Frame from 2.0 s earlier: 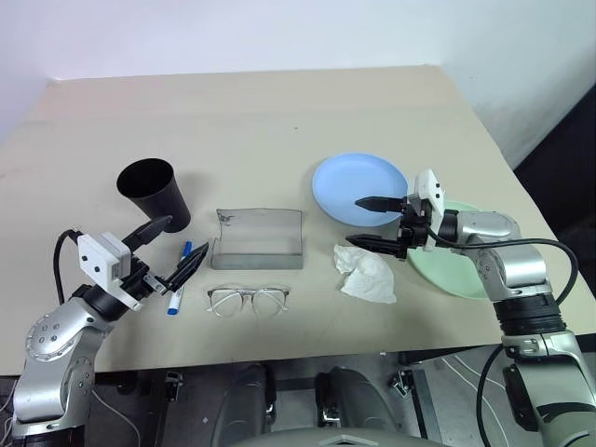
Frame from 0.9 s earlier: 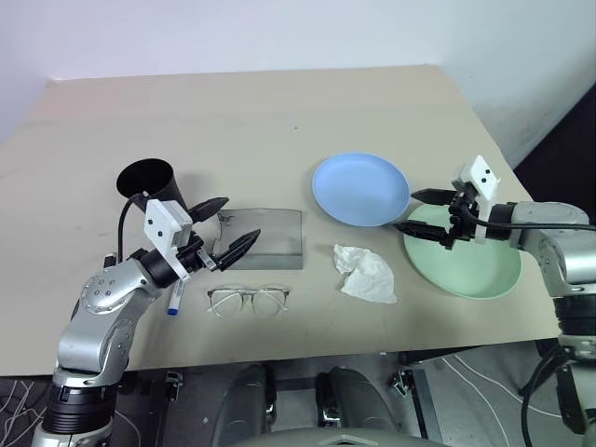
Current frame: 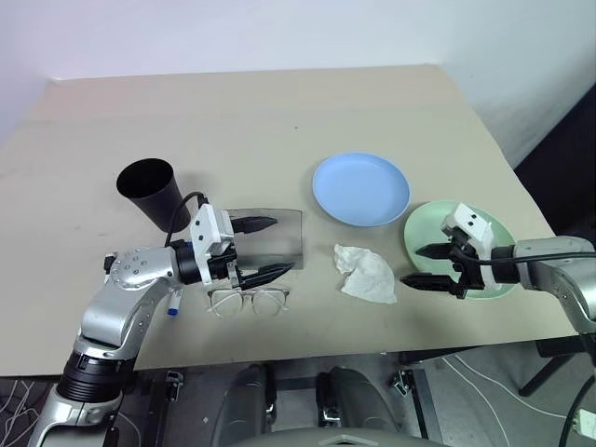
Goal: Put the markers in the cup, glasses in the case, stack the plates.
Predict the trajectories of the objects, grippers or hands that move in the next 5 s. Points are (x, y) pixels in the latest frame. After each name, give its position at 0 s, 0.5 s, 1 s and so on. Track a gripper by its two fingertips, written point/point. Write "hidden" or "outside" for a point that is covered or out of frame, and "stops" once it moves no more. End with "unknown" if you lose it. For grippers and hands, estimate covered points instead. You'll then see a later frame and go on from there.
green plate: (462, 250) (455, 235) (483, 219) (447, 166) (392, 171) (363, 179) stops
left gripper: (277, 221)/(294, 264) (283, 224)/(300, 267) (288, 215)/(304, 257) (292, 210)/(310, 250) (285, 213)/(305, 253) (280, 217)/(302, 256) (281, 216)/(300, 258) (280, 212)/(299, 254) (281, 206)/(302, 246) stops
right gripper: (415, 251)/(399, 279) (420, 258)/(417, 264) (464, 227)/(459, 234) (431, 184)/(426, 191) (379, 196)/(375, 203) (351, 203)/(348, 212) (354, 199)/(346, 223) (371, 212)/(362, 247) (363, 246)/(358, 269) (363, 244)/(362, 249) (367, 228)/(365, 239)

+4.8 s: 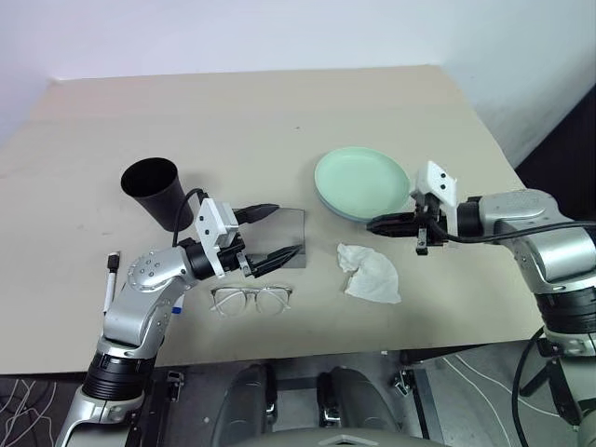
crumpled white tissue: (371, 274) (371, 275) (369, 277) (368, 205) (364, 178) (359, 179) (357, 178) (355, 176) (352, 175) stops
left gripper: (279, 206)/(303, 245) (278, 206)/(301, 245) (277, 207)/(299, 246) (274, 205)/(297, 245) (258, 207)/(283, 245) (234, 212)/(261, 248) (206, 223)/(235, 256) (180, 230)/(213, 261) (167, 229)/(203, 257) (169, 225)/(205, 253) (171, 231)/(206, 259)
right gripper: (368, 223)/(366, 228) (367, 237)/(363, 254) (366, 251)/(361, 271) (369, 190)/(363, 199) (373, 159)/(357, 175) (372, 156)/(349, 181) (330, 193)/(322, 222) (288, 232)/(291, 264) (259, 267)/(267, 301) (249, 289)/(258, 320) (243, 299)/(249, 319)

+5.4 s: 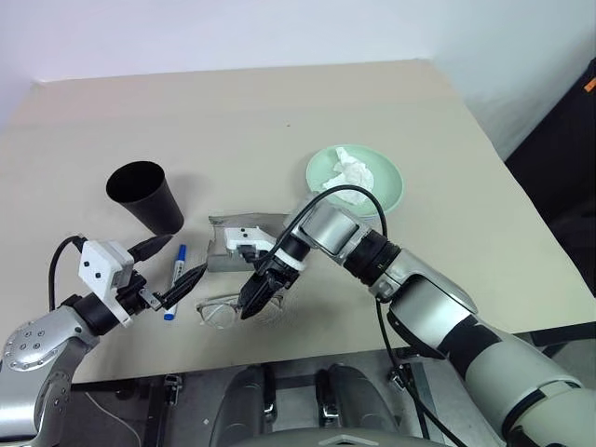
clear-framed glasses: (240, 309) (243, 288) (250, 255) (257, 223) (255, 243) (255, 248) stops
left gripper: (172, 236)/(207, 264) (171, 237)/(206, 264) (169, 239)/(205, 265) (168, 240)/(204, 266) (164, 242)/(202, 268) (164, 240)/(202, 266) (168, 238)/(206, 263) (166, 238)/(204, 264) (165, 237)/(202, 263) (165, 239)/(203, 264) (154, 236)/(194, 260)
right gripper: (238, 307)/(242, 318) (242, 283)/(245, 289) (249, 251)/(251, 256) (256, 219)/(258, 223) (255, 242)/(257, 246) (253, 245)/(256, 253) (252, 233)/(257, 256) (244, 203)/(246, 219) (245, 186)/(246, 190) (252, 213)/(253, 217) (251, 237)/(252, 241)

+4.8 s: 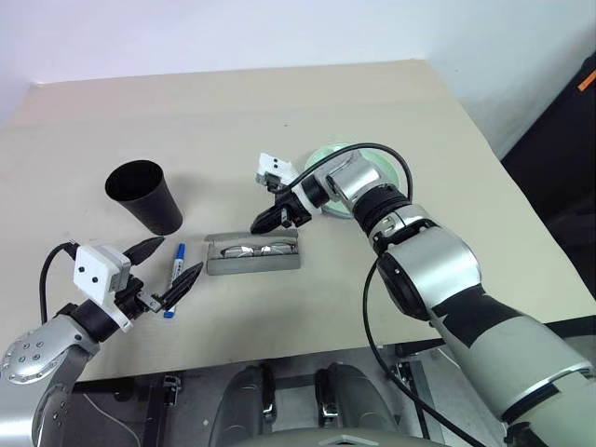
black-capped marker: hidden hidden (104, 288) (104, 288) (104, 288) (102, 287) (91, 271) (86, 200) (80, 130) (110, 123) (122, 128)
left gripper: (165, 237)/(203, 263) (134, 238)/(177, 259) (92, 259)/(142, 267) (63, 269)/(119, 268) (65, 289)/(118, 288) (80, 292)/(112, 290) (84, 278)/(95, 276) (82, 211)/(93, 210) (79, 144)/(91, 143) (108, 139)/(120, 138) (119, 144)/(131, 143)
right gripper: (250, 229)/(251, 233) (251, 246)/(251, 250) (245, 247)/(246, 252) (250, 242)/(251, 246) (253, 240)/(254, 245) (254, 239)/(255, 243) (259, 232)/(260, 236) (260, 206)/(261, 210) (261, 180)/(262, 185) (266, 175)/(266, 180) (270, 174)/(270, 179)

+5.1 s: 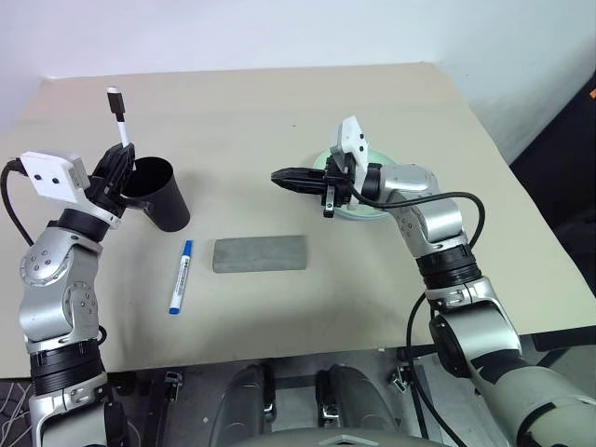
black-capped marker: (123, 129) (135, 145) (141, 161) (149, 179) (155, 194) stops
blue-capped marker: (181, 277) (181, 277) (181, 277) (181, 277) (181, 277) (181, 277) (185, 276) (187, 275) (187, 275) (180, 274) (167, 274)
left gripper: (120, 144)/(132, 143) (132, 159)/(143, 158) (120, 162)/(144, 164) (105, 164)/(145, 170) (96, 178)/(148, 187) (123, 227)/(172, 230) (149, 254)/(197, 253) (157, 269)/(202, 267) (158, 280)/(198, 277) (160, 281)/(188, 278) (159, 278)/(173, 277)
right gripper: (271, 174)/(271, 179) (271, 176)/(271, 181) (273, 177)/(273, 181) (276, 177)/(276, 182) (280, 179)/(280, 183) (287, 171)/(284, 193) (293, 163)/(289, 195) (295, 162)/(290, 194) (293, 163)/(287, 194) (291, 166)/(284, 196) (289, 167)/(282, 198)

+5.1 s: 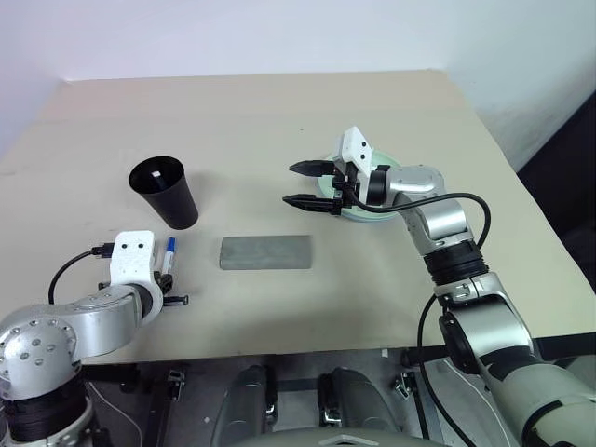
blue-capped marker: (165, 274) (189, 251) (202, 188) (181, 149) (152, 119) (123, 89) (123, 113) (128, 125) (129, 129) (130, 133) (131, 136)
left gripper: (159, 277)/(170, 277) (182, 254)/(193, 256) (195, 194)/(207, 197) (174, 159)/(188, 162) (147, 133)/(163, 135) (119, 106)/(137, 108) (118, 127)/(135, 129) (124, 137)/(139, 139) (124, 141)/(139, 143) (126, 145)/(141, 147) (127, 147)/(142, 149)

